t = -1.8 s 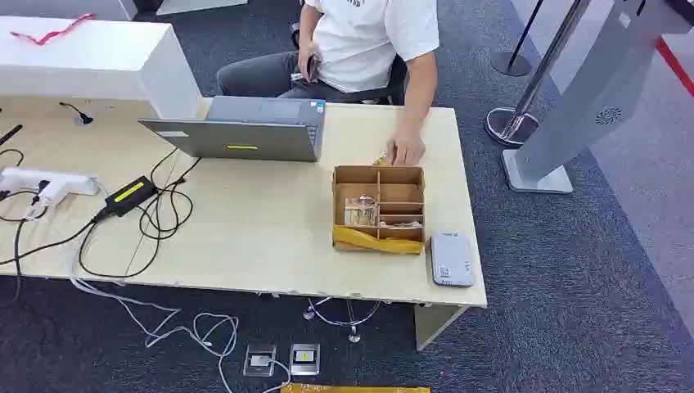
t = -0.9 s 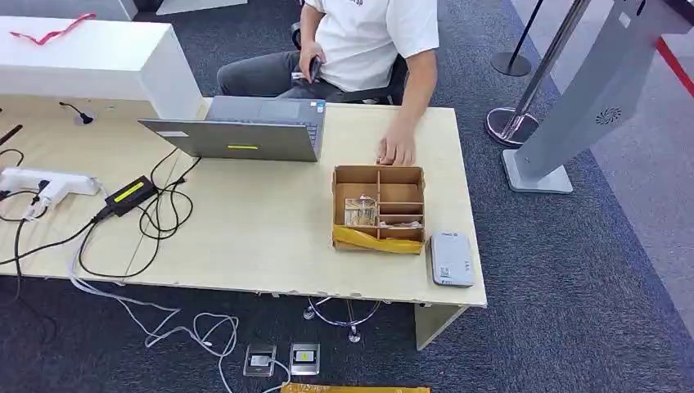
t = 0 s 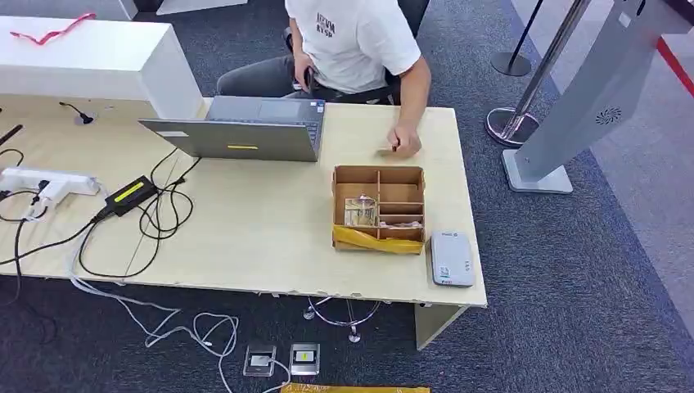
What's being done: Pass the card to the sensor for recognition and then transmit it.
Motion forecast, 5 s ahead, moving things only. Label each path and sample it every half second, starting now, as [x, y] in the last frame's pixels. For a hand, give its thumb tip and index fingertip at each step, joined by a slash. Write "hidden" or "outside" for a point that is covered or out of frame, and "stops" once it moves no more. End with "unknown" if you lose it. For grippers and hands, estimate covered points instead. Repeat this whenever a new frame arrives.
yellow card: [389, 150] [471, 124] [543, 102] [567, 95] [540, 110] [525, 106] [528, 106] [533, 113] [533, 130] [522, 157] [518, 152]
human hand on the left: [316, 73]/[306, 90] [331, 71]/[326, 92] [344, 71]/[342, 95] [352, 74]/[345, 98] [349, 75]/[344, 99] [352, 78]/[345, 101] [352, 79]/[342, 101] stops
human hand on the right: [391, 145]/[396, 153] [475, 115]/[485, 115] [547, 89]/[560, 84] [571, 84]/[582, 80] [545, 101]/[554, 97] [526, 97]/[536, 88] [527, 95]/[536, 85] [523, 102]/[532, 93] [515, 118]/[524, 111] [488, 142]/[498, 143] [443, 127]/[440, 133]
right robot hand: outside outside outside outside outside outside outside outside [544, 172]/[584, 79] [518, 171]/[545, 92] [515, 162]/[530, 115]

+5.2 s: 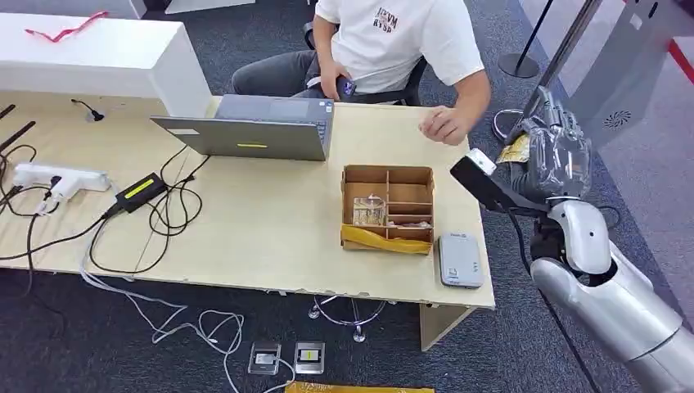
yellow card: [517, 150] [506, 177] [495, 203] [484, 230] [477, 246] [477, 258] [480, 260] [484, 258] hidden hidden hidden
human hand on the left: [350, 80]/[337, 100] [344, 79]/[331, 98] [338, 77]/[326, 96] [332, 76]/[320, 93] [330, 75]/[318, 93] [329, 74]/[317, 92] [328, 75]/[316, 93] [328, 74]/[316, 92] [331, 75]/[317, 93] stops
human hand on the right: [428, 122]/[421, 129] [419, 134]/[416, 142] [409, 147]/[411, 155] [399, 160]/[406, 167] [399, 161]/[404, 167] [398, 161]/[403, 167] [397, 162]/[403, 167] [402, 158]/[409, 162] [428, 138]/[438, 138] [453, 118]/[466, 114] [458, 114]/[467, 112]
right robot hand: [514, 158]/[525, 123] [501, 185]/[510, 154] [488, 211]/[494, 186] [475, 238]/[479, 217] [467, 254]/[468, 233] [465, 264]/[467, 246] [470, 267]/[473, 249] [474, 254]/[478, 230] [475, 193]/[487, 143] [476, 132]/[496, 56] [476, 99]/[498, 9]

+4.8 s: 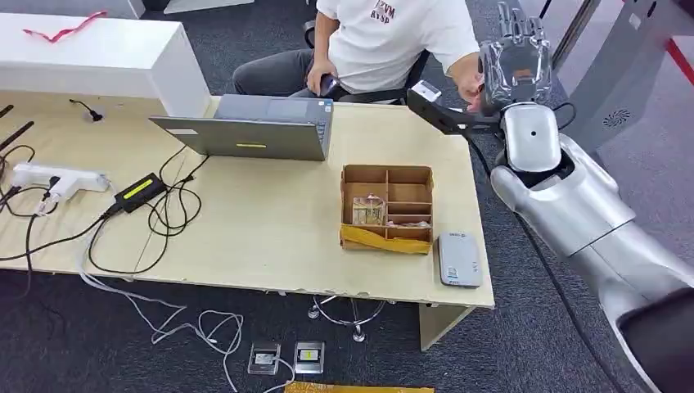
yellow card: hidden [432, 134] [420, 140] [404, 148] stops
human hand on the right: [468, 106]/[484, 100] [441, 127]/[443, 129] [419, 142]/[417, 150] [403, 151]/[404, 162] [401, 152]/[398, 163] stops
right robot hand: [477, 96]/[502, 4] [474, 103]/[492, 16] [442, 162]/[452, 74] [396, 238]/[400, 151] [379, 250]/[388, 176] [393, 251]/[391, 182] [397, 248]/[389, 183] [400, 248]/[393, 187] stops

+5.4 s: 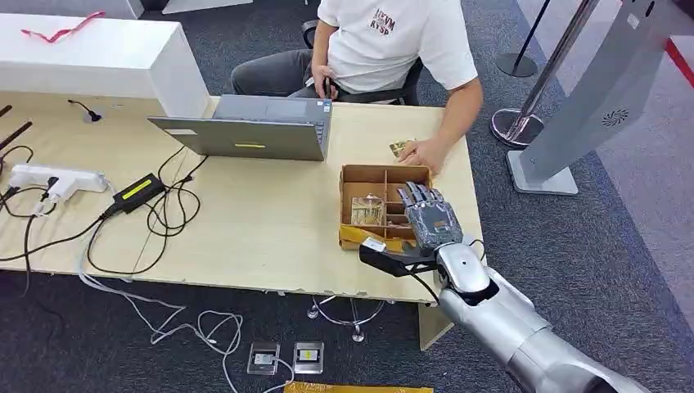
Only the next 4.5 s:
card in clear sleeve: [407, 225] [407, 221] [408, 218] [412, 211] [424, 156] [440, 116] [453, 109] hidden hidden [410, 216]
human hand on the right: [399, 155]/[398, 165] [399, 156]/[400, 166] [399, 156]/[399, 167] [399, 156]/[401, 167] [411, 132]/[410, 151] [430, 115]/[425, 135] [450, 119]/[447, 132] [454, 135]/[451, 151] [436, 168]/[429, 186] [418, 202]/[408, 220]
right robot hand: [404, 243]/[399, 190] [398, 222]/[413, 187] [402, 223]/[415, 188] [408, 217]/[419, 187] [423, 166]/[429, 136] [440, 128]/[445, 94] [455, 121]/[463, 71] [460, 119]/[471, 45] outside outside

